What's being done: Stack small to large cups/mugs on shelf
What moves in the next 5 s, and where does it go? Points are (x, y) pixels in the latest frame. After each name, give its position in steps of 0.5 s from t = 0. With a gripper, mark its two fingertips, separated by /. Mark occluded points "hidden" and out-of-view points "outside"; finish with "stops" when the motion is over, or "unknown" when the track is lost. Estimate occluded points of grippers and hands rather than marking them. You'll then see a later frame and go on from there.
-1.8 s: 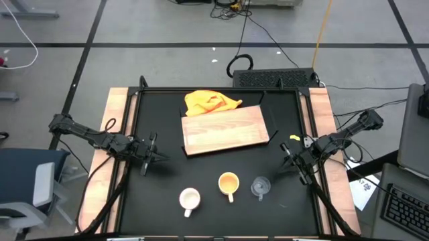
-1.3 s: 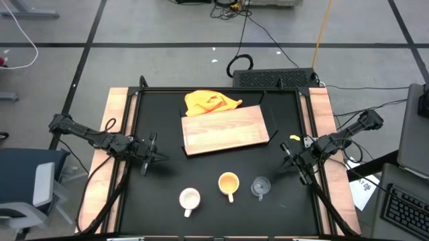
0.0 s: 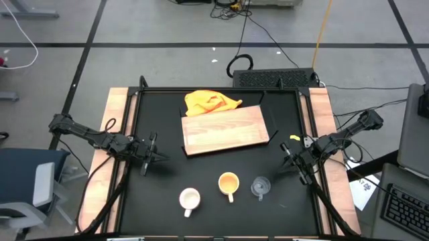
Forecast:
right gripper: (280, 166)/(282, 168) (281, 165)/(282, 167) (282, 162)/(284, 165) (283, 159)/(286, 163) (270, 158)/(272, 160) (262, 156)/(263, 158) (257, 167)/(259, 171) (259, 171)/(262, 177) (259, 174)/(264, 182) stops

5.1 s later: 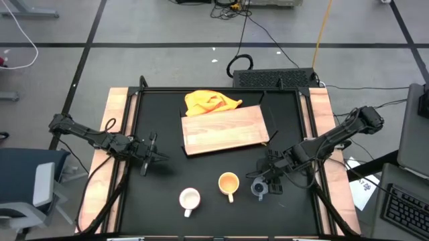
clear plastic cup: (261, 187) (261, 187) (261, 187) (261, 187) (261, 187) (262, 186) (262, 187) (257, 185) (258, 177) (249, 169) (240, 159)
right gripper: (260, 177)/(264, 183) (261, 177)/(264, 183) (261, 177)/(264, 183) (261, 177)/(264, 183) (261, 177)/(264, 182) (261, 177)/(264, 181) (261, 177)/(263, 181) (257, 175)/(259, 178) (257, 167)/(259, 170) (249, 159)/(251, 161) (239, 149)/(241, 151)

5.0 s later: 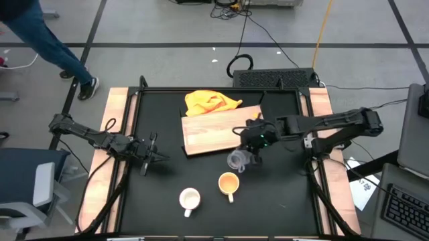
clear plastic cup: (240, 159) (232, 151) (223, 143) (216, 138) (213, 135) (214, 135) (213, 136) (211, 137) stops
right gripper: (239, 149)/(241, 151) (231, 141)/(233, 144) (222, 134)/(224, 137) (215, 129)/(217, 132) (212, 127)/(214, 129) (213, 127)/(215, 130) (211, 128)/(214, 131) (210, 129)/(212, 132) stops

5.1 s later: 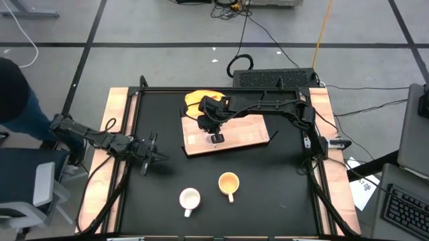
right gripper: (207, 131)/(209, 133) (206, 130)/(209, 134) (205, 130)/(209, 134) (205, 129)/(209, 134) (205, 128)/(209, 133) (212, 127)/(215, 132) (224, 128)/(226, 130) (233, 133)/(235, 135) (242, 139)/(243, 141) (250, 145)/(251, 147) (257, 147)/(257, 149)

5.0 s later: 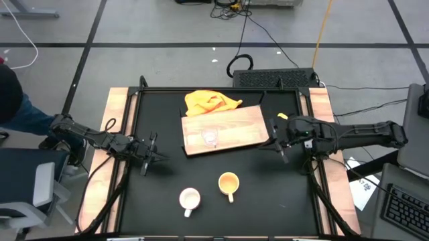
left gripper: (170, 157)/(170, 159) (170, 157)/(170, 159) (170, 157)/(170, 159) (170, 157)/(170, 159) (169, 157)/(169, 159) (167, 154)/(167, 156) (166, 152)/(165, 154) (167, 150)/(166, 152) stops
right gripper: (257, 147)/(257, 149) (260, 152)/(261, 154) (264, 157)/(265, 159) (266, 159)/(267, 161) (267, 160)/(268, 162) (268, 160)/(268, 162) (268, 159)/(269, 161) (269, 159)/(270, 161) (276, 155)/(278, 157) (279, 156)/(280, 159) (279, 159)/(281, 162)

